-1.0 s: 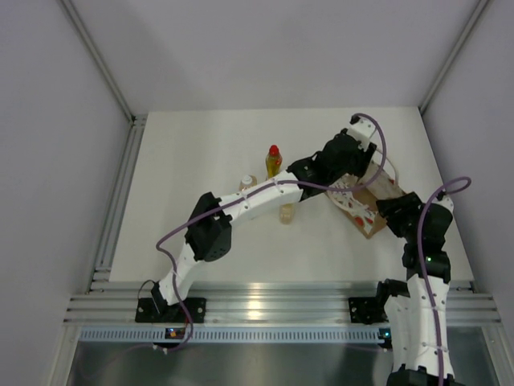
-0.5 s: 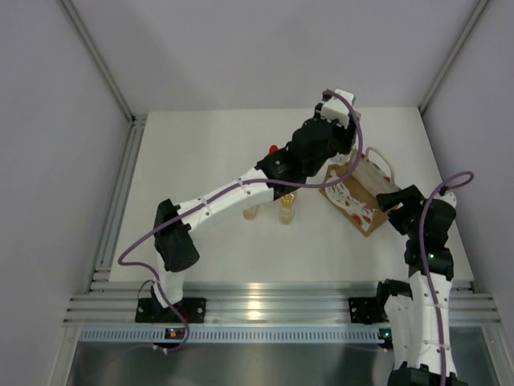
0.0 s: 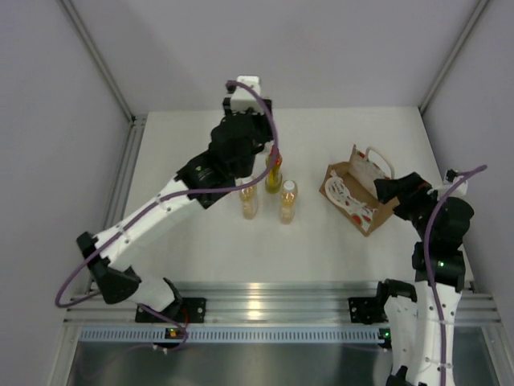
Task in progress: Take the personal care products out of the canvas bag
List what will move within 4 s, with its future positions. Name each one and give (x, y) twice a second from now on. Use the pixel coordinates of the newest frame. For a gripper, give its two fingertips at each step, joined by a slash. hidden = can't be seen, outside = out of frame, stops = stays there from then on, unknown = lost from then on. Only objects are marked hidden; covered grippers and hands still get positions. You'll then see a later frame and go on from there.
clear bottle with black cap: hidden (201, 158) hidden hidden hidden (212, 215) stops
robot's left gripper: (245, 108)/(265, 109) (189, 155)/(206, 151) (191, 195)/(206, 189) (194, 200)/(209, 194) (193, 200)/(220, 188) (177, 183)/(207, 170) (128, 203)/(158, 187) (110, 225)/(145, 214) (99, 233)/(134, 220)
robot's right gripper: (377, 180)/(398, 192) (370, 185)/(396, 184) (356, 201)/(381, 193) (357, 201)/(382, 193) (358, 200)/(384, 193) (373, 193)/(408, 192) (394, 200)/(433, 202) (403, 210)/(444, 212) (403, 210)/(443, 212)

